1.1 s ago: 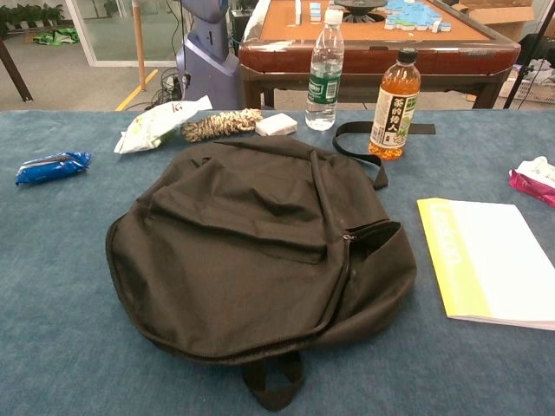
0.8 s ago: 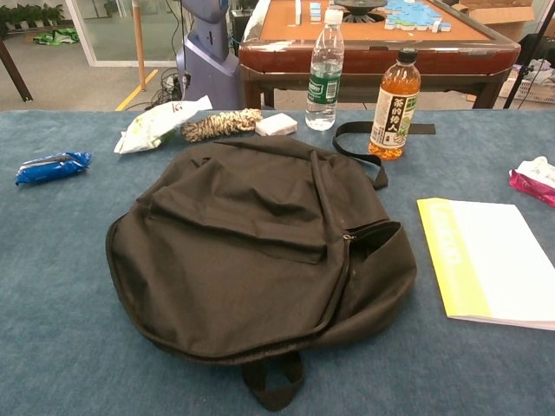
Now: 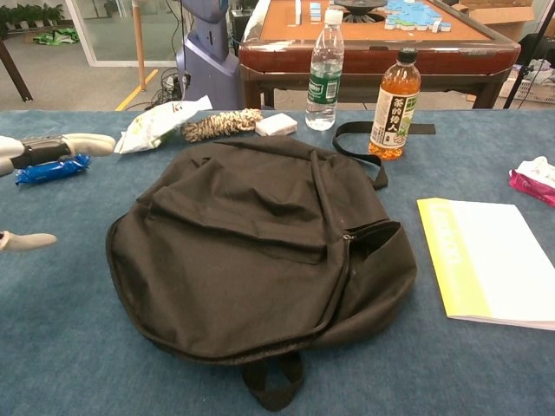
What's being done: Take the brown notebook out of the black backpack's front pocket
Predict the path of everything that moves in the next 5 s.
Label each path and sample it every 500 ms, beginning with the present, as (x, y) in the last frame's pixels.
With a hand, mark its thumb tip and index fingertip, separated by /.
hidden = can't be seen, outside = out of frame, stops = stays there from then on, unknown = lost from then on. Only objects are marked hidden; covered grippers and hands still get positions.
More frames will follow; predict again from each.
black backpack: (260, 250) (260, 250) (260, 250) (261, 249) (264, 248) (267, 244) (266, 245) (267, 221) (265, 205) (264, 199) (262, 202)
left robot hand: (55, 238)/(112, 150) (122, 275)/(186, 188) (122, 289)/(192, 209) (133, 289)/(195, 223) (162, 289)/(211, 245) (166, 250)/(188, 256) (183, 170)/(202, 169) (191, 102)/(205, 104) (190, 77)/(205, 82) (184, 74)/(201, 79) (180, 84)/(198, 88)
right robot hand: outside outside outside outside outside outside outside (553, 151)/(539, 133) (479, 197)/(458, 172) (354, 273)/(323, 238) (307, 295)/(280, 258)

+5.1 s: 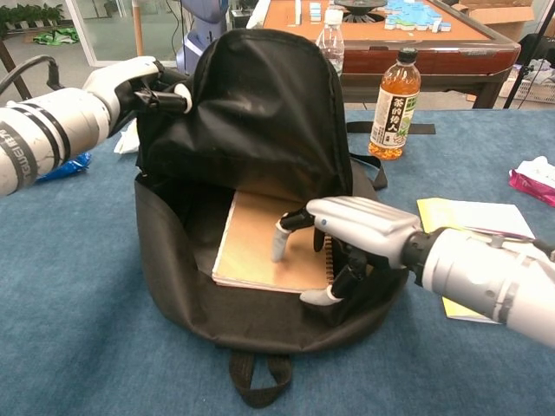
black backpack: (261, 203) (259, 203) (258, 203) (255, 200) (255, 195) (255, 192) (255, 188) (255, 191) (256, 210) (256, 232) (255, 232)
brown spiral notebook: (276, 237) (276, 237) (271, 237) (269, 234) (270, 226) (273, 208) (275, 196) (308, 166) (390, 122) (453, 98) (382, 163)
left robot hand: (179, 87)/(198, 90) (180, 87)/(198, 90) (175, 88)/(194, 92) (173, 91)/(191, 94) (171, 92)/(190, 94) (171, 93)/(190, 95) (167, 84)/(186, 88) (168, 84)/(182, 86) (175, 87)/(184, 82) (175, 88)/(180, 75) (137, 82)/(142, 69)
right robot hand: (301, 296)/(276, 260) (278, 302)/(247, 244) (264, 294)/(238, 240) (259, 290)/(235, 237) (261, 281)/(238, 232) (266, 235)/(243, 220) (267, 203)/(250, 201) (306, 106)/(283, 107) (394, 29)/(368, 30) (461, 7)/(436, 7) (382, 49)/(360, 34)

